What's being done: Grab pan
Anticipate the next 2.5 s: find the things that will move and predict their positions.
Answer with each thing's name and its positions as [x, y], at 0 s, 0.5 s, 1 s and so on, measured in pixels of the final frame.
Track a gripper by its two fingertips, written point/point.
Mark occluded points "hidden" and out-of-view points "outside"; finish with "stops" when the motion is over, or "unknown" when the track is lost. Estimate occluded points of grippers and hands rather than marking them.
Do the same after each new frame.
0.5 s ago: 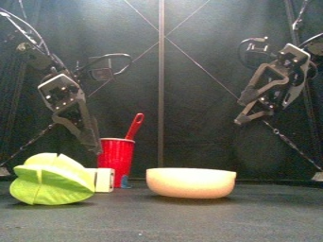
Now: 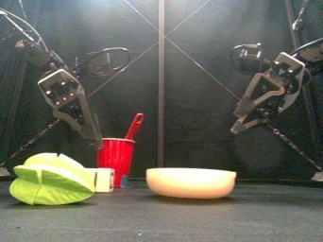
robot's left gripper: [105, 139]/[98, 133] [103, 129]/[93, 121] [100, 122]/[87, 111] [98, 116]/[84, 103] stops
robot's right gripper: [237, 110]/[234, 127] [202, 133]/[198, 142] [193, 163]/[186, 164] [192, 175]/[185, 174] [192, 183]/[188, 181] [186, 177]/[185, 177]

